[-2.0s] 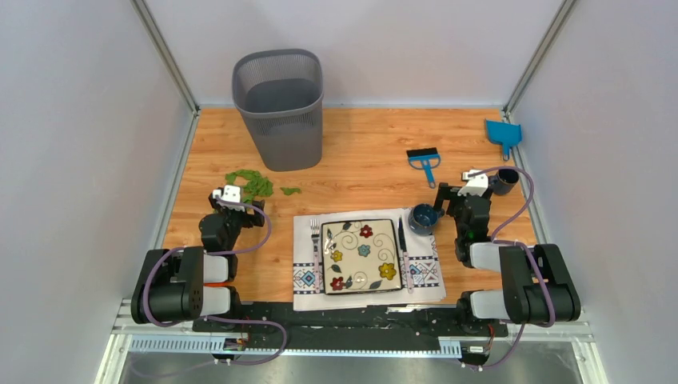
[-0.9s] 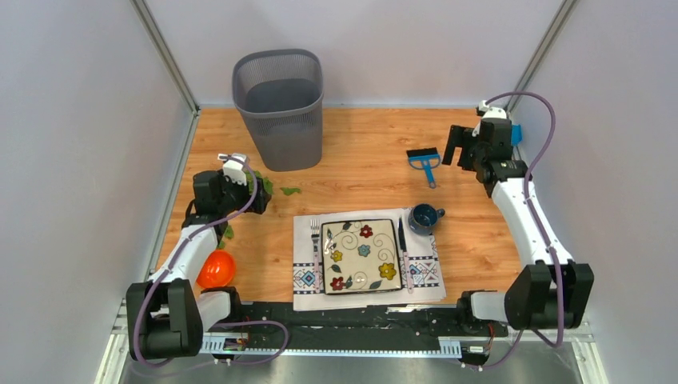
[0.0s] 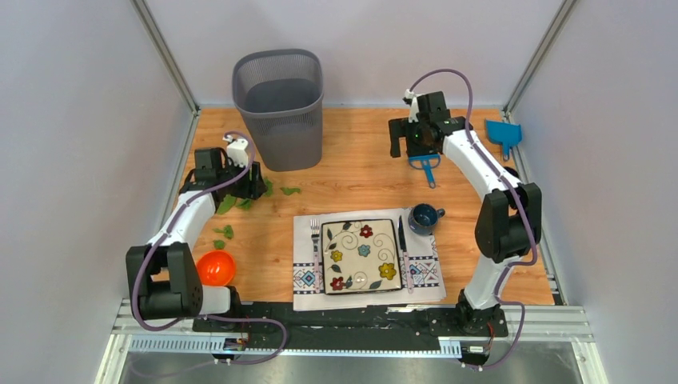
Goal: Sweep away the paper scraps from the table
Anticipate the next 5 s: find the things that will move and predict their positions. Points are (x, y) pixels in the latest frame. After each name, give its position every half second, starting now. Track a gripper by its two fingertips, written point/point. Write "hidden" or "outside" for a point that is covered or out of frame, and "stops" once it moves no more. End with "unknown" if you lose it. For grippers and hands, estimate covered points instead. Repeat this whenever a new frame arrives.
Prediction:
white patterned placemat: (368, 260) (368, 260) (368, 260) (368, 260) (368, 260) (371, 259) (384, 257) (399, 254) (413, 253) (421, 252) (421, 252)
square floral plate: (360, 256) (360, 256) (360, 256) (360, 256) (360, 256) (363, 255) (377, 254) (394, 250) (409, 250) (415, 250) (415, 250)
silver fork: (316, 254) (316, 254) (316, 254) (316, 254) (316, 254) (318, 254) (331, 252) (349, 245) (364, 245) (372, 244) (372, 244)
table knife: (405, 254) (405, 254) (405, 254) (405, 254) (405, 254) (407, 253) (420, 253) (437, 254) (452, 254) (460, 251) (460, 251)
blue ceramic mug: (425, 219) (425, 219) (425, 219) (425, 219) (425, 219) (427, 218) (439, 218) (460, 221) (475, 221) (483, 221) (483, 221)
robot's left gripper: (253, 185)/(268, 188) (277, 161)/(283, 164) (277, 154)/(283, 155) (277, 198)/(287, 200) (286, 267)/(296, 265) (300, 266)/(300, 266) (316, 265)/(316, 265) (331, 254)/(331, 254) (350, 255)/(350, 255) (352, 253)/(357, 254) (330, 221)/(346, 226)
robot's right gripper: (392, 154)/(419, 150) (375, 180)/(401, 173) (380, 183)/(408, 175) (420, 195)/(453, 194) (426, 213)/(460, 214) (428, 209)/(462, 211) (429, 207)/(464, 209) (432, 206)/(466, 207) (441, 180)/(476, 182) (463, 136)/(495, 141) (476, 123)/(504, 122)

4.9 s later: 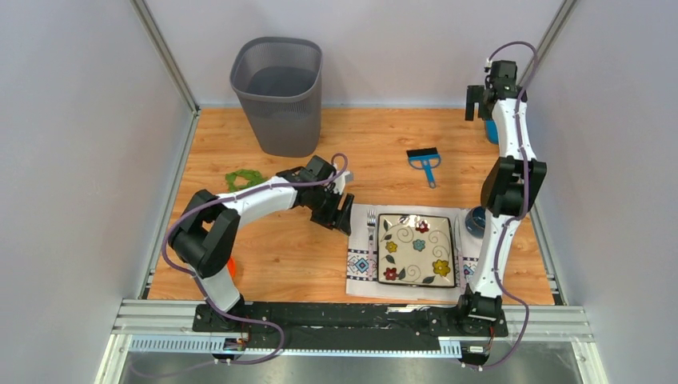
blue dustpan: (504, 138) (504, 138) (504, 138) (496, 133) (462, 89) (378, 147) (340, 197) (336, 206) stops
robot's left gripper: (334, 228)/(350, 233) (307, 214)/(322, 220) (297, 198)/(313, 203) (295, 194)/(311, 199) (285, 187)/(302, 193) (263, 196)/(280, 201) (256, 199)/(274, 204) (256, 198)/(274, 203) (257, 198)/(276, 202) stops
robot's right gripper: (475, 119)/(504, 120) (483, 133)/(508, 127) (483, 137)/(495, 134) (481, 139)/(481, 139) (454, 91)/(454, 91) (349, 161)/(349, 161) (323, 206)/(323, 206) (305, 213)/(330, 199) (388, 139)/(415, 133) (406, 166)/(419, 159) (410, 167)/(415, 165)

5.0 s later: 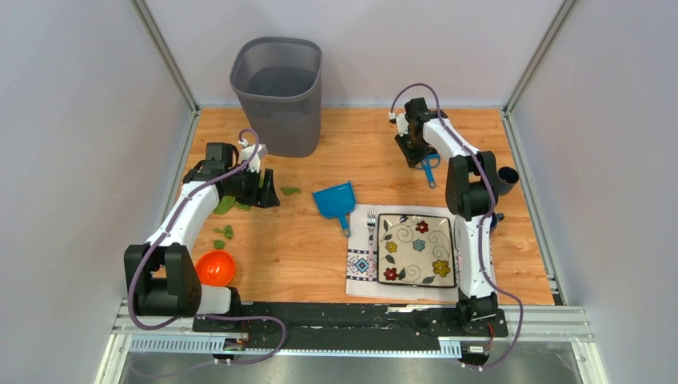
blue hand brush: (425, 164) (422, 160) (399, 140) (355, 136) (320, 134) (313, 135) (311, 134) (308, 134) (289, 135) hidden hidden
robot's left gripper: (262, 200)/(279, 203) (263, 197)/(280, 201) (284, 175)/(299, 184) (307, 162)/(323, 178) (298, 139)/(315, 160) (301, 142)/(304, 145) (300, 141)/(303, 145) (300, 143)/(302, 145) (282, 144)/(282, 144) (238, 172)/(238, 172) (210, 173)/(210, 173)
robot's right gripper: (410, 166)/(414, 165) (408, 161)/(408, 161) (383, 118)/(383, 118) (349, 119)/(349, 119) (330, 121)/(330, 121) (322, 122)/(322, 122) (321, 121)/(321, 121) (321, 119)/(321, 119) (304, 112)/(317, 129) (322, 194)/(351, 184) (341, 232)/(360, 222)

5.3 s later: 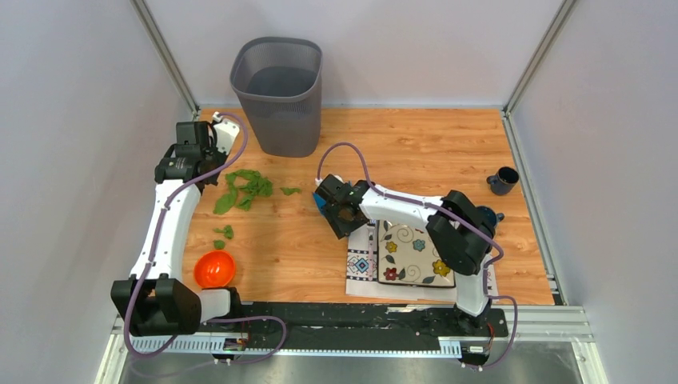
blue dustpan: (336, 206) (317, 216) (299, 235) (297, 237) (299, 242) (304, 245) (300, 240) (298, 228) (297, 207) (297, 185) (303, 167)
blue hand brush: hidden hidden hidden (237, 195) (252, 204) (253, 205) (267, 205) (266, 198) (247, 181) (227, 164) (223, 140)
large green paper scrap: (227, 200) (227, 200) (227, 201) (241, 209) (260, 221) (264, 224) (277, 231) (284, 224) (284, 199) (285, 174) (292, 154)
crumpled green paper scrap: (255, 190) (255, 190) (255, 190) (265, 189) (280, 189) stops
robot's left gripper: (208, 172)/(208, 172) (208, 173)/(208, 173) (208, 168)/(208, 168) (229, 197)/(229, 197) (250, 206)/(250, 206) (243, 207)/(243, 207) (269, 212)/(269, 212) (260, 195)/(260, 195) (261, 175)/(261, 175) (217, 154)/(217, 154) (221, 170)/(221, 170)
robot's right gripper: (342, 235)/(355, 227) (339, 240)/(340, 239) (332, 256)/(333, 254) (332, 258)/(333, 256) (336, 259)/(337, 257) (336, 263)/(337, 261) (327, 253)/(328, 251) (331, 248)/(331, 246) (330, 243)/(331, 241) (335, 223)/(336, 221) (326, 172)/(328, 170)

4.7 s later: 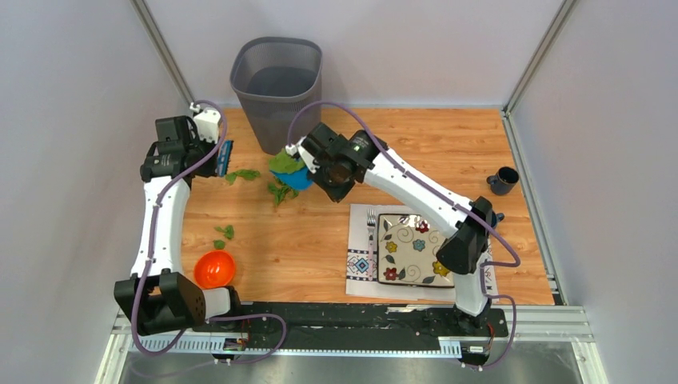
gray mesh waste bin: (276, 97) (276, 97) (276, 97) (279, 97) (278, 97) (277, 100) (283, 102) (298, 105) (306, 110) stops
blue dustpan: (297, 175) (309, 161) (325, 168) (332, 178) (334, 179) (337, 175) (341, 172) (344, 175) (352, 154) (355, 116) (348, 85)
blue hand brush: (218, 156) (228, 126) (236, 88) (271, 64) (293, 78) (301, 87) (302, 92) (296, 102) (309, 99) (292, 74) (261, 62)
large green paper scrap: (285, 162) (298, 146) (314, 156) (322, 167) (324, 168) (326, 164) (330, 161) (334, 162) (342, 141) (345, 102) (339, 75)
robot's left gripper: (215, 164)/(215, 164) (223, 156)/(223, 156) (220, 107)/(220, 107) (271, 70)/(271, 70) (287, 86)/(287, 86) (296, 93)/(296, 93) (293, 97)/(293, 97) (288, 104)/(288, 104) (303, 106)/(303, 106) (283, 76)/(283, 76) (246, 78)/(246, 78)
robot's right gripper: (335, 198)/(337, 196) (331, 169)/(333, 167) (361, 190)/(363, 188) (364, 200)/(366, 199) (366, 205)/(368, 204) (369, 201)/(371, 199) (372, 199)/(374, 197) (375, 202)/(377, 201) (383, 188)/(385, 187) (382, 151)/(385, 150) (372, 131)/(375, 129)

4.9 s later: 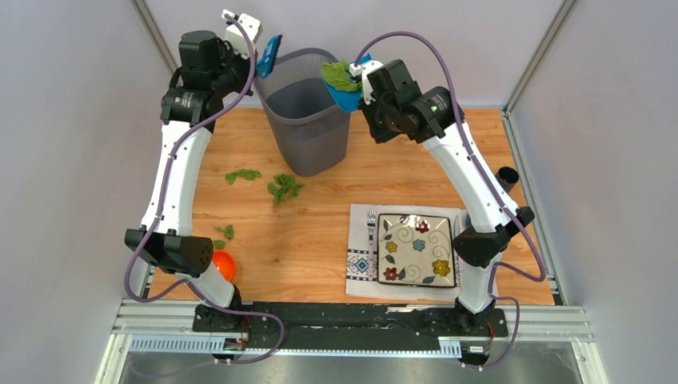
blue dustpan: (351, 87) (338, 76) (325, 66) (314, 52) (301, 96) (287, 182) (307, 243) (309, 245) (306, 244) (304, 242) (302, 238)
blue hand brush: (264, 58) (250, 78) (237, 97) (225, 115) (225, 128) (221, 144) (234, 157) (258, 199) (266, 219) (273, 214) (280, 207)
large green paper scrap: (339, 75) hidden hidden hidden hidden (309, 130) stops
long green paper scrap: (243, 175) (243, 175) (243, 175) (243, 175) (243, 175) (243, 175) (243, 175) (274, 208) (291, 238) (300, 239) (304, 236)
small green paper scrap: (295, 190) (295, 190) (295, 190) (295, 190) hidden hidden (295, 190) (306, 193) (311, 192) stops
robot's left gripper: (255, 69)/(255, 69) (227, 96)/(227, 96) (217, 126)/(217, 126) (216, 130)/(216, 130) (221, 144)/(221, 144) (216, 149)/(216, 149) (227, 157)/(227, 157) (248, 200)/(248, 200) (253, 219)/(253, 219) (274, 230)/(274, 230) (266, 207)/(266, 207)
robot's right gripper: (376, 133)/(378, 132) (374, 118)/(376, 116) (361, 78)/(362, 75) (355, 64)/(355, 62) (349, 68)/(350, 65) (330, 209)/(331, 206) (346, 259)/(347, 257) (346, 261)/(347, 259) (343, 260)/(344, 258) (339, 259)/(340, 257) (342, 254)/(343, 252)

